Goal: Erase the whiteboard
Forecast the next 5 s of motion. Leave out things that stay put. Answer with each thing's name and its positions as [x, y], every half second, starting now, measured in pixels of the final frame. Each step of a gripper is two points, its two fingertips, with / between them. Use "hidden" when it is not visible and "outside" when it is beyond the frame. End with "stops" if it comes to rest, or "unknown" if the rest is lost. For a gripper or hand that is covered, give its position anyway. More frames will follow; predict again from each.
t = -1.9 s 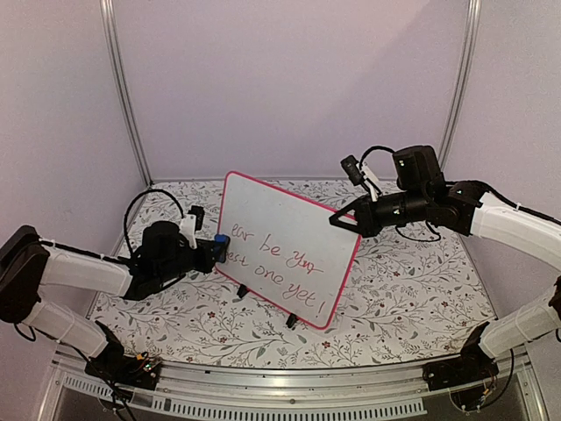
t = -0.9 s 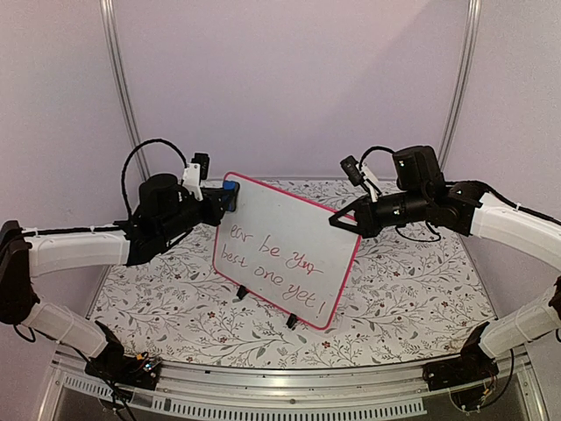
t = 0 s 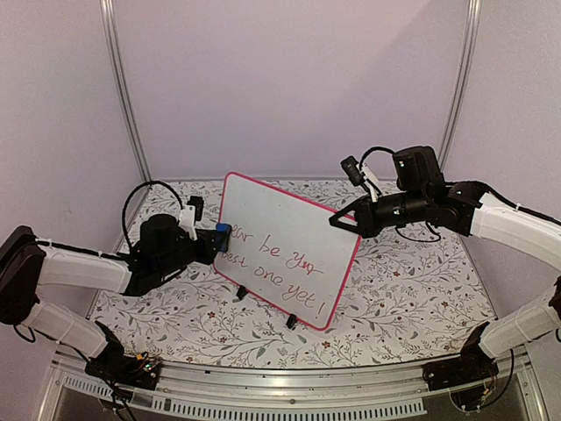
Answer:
blue eraser: [223, 238] [222, 247] [224, 247] [227, 240] [230, 234] [231, 232] [229, 238] [228, 244] [233, 233] [235, 234] [234, 242]
robot's left gripper: [220, 234]/[225, 235] [219, 245]/[224, 246] [223, 243]/[227, 244] [227, 233]/[232, 234] [229, 224]/[234, 225] [227, 230]/[232, 231] [225, 243]/[229, 244] [226, 242]/[231, 243] [232, 226]/[237, 227] [233, 230]/[238, 231] [232, 241]/[237, 241]

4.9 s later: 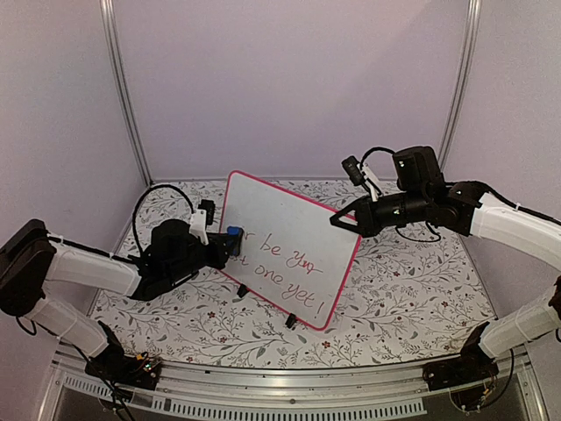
robot's left gripper: [232, 239]/[237, 239] [232, 244]/[237, 245] [232, 248]/[236, 249] [234, 245]/[239, 246] [238, 240]/[243, 241] [239, 237]/[244, 238] [239, 231]/[244, 232] [237, 224]/[243, 226] [235, 234]/[240, 235] [236, 239]/[241, 241] [236, 249]/[241, 250]

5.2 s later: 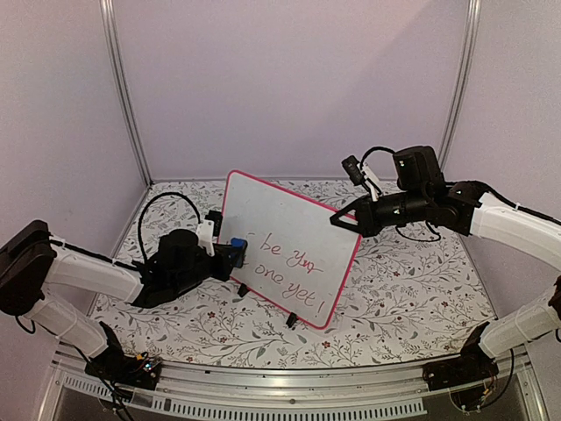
blue eraser: [238, 253] [241, 248] [245, 243] [245, 239] [245, 235] [242, 243] [240, 250] [243, 242] [243, 240] [240, 250] [243, 255]
robot's left gripper: [236, 250]/[241, 251] [238, 247]/[244, 248] [242, 240]/[247, 242] [242, 235]/[247, 237] [242, 230]/[247, 232] [239, 240]/[244, 242] [237, 247]/[243, 250] [241, 236]/[247, 238] [240, 236]/[246, 238] [238, 248]/[243, 250] [240, 252]/[246, 255]

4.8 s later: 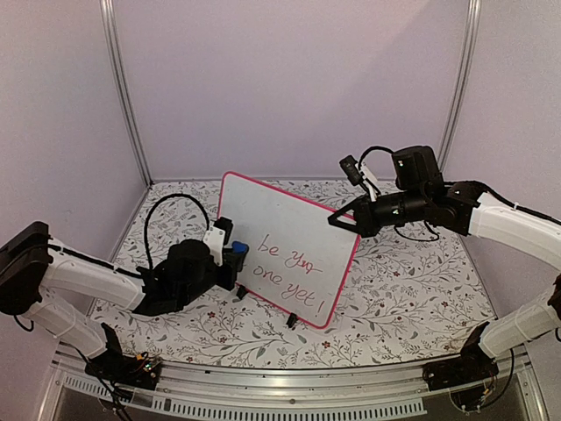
blue eraser: [238, 256] [251, 254] [253, 257] [253, 265] [257, 261] [259, 254] [261, 244] [261, 239] [255, 253] [254, 259] [256, 255]
robot's left gripper: [236, 252]/[242, 255] [249, 249]/[255, 252] [251, 254]/[257, 257] [250, 263]/[255, 266] [255, 255]/[261, 259] [256, 251]/[262, 254] [258, 239]/[264, 243] [258, 232]/[264, 235] [250, 250]/[256, 253] [247, 261]/[252, 264] [257, 249]/[262, 252]

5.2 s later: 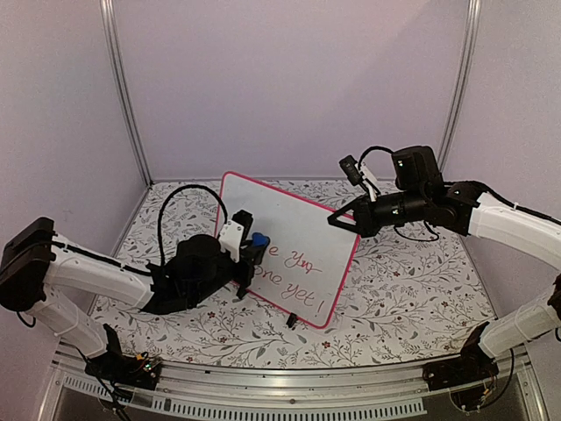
blue eraser: [259, 248] [255, 250] [252, 255] [255, 259] [264, 255] [266, 252] [266, 255] [265, 259] [261, 266] [262, 266] [266, 259]
robot's left gripper: [255, 243]/[261, 246] [252, 238]/[258, 241] [247, 256]/[253, 259] [254, 258]/[259, 261] [262, 251]/[267, 254] [263, 247]/[269, 251] [265, 249]/[271, 252] [261, 255]/[267, 258] [257, 263]/[263, 266] [259, 263]/[265, 266] [263, 256]/[269, 259]

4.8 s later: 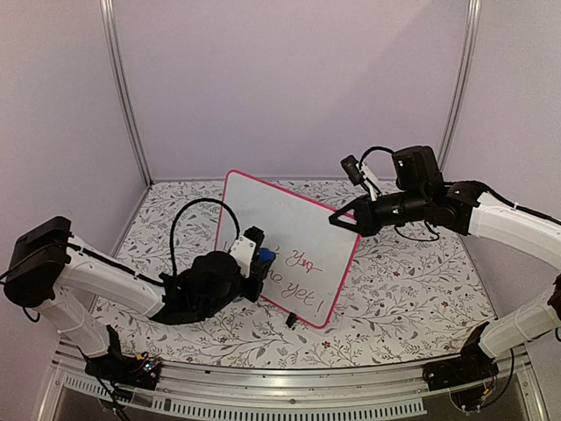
blue eraser: [265, 263] [268, 252] [269, 255] [267, 262] [264, 269] [263, 272] [273, 261] [275, 255] [272, 268] [273, 277] [280, 267]
robot's left gripper: [262, 259]/[268, 262] [265, 247]/[271, 250] [267, 249]/[273, 252] [264, 258]/[270, 260] [261, 267]/[267, 270] [261, 269]/[267, 272] [271, 256]/[277, 260] [273, 250]/[279, 253] [271, 265]/[276, 268] [269, 275]/[275, 279] [278, 262]/[284, 266]

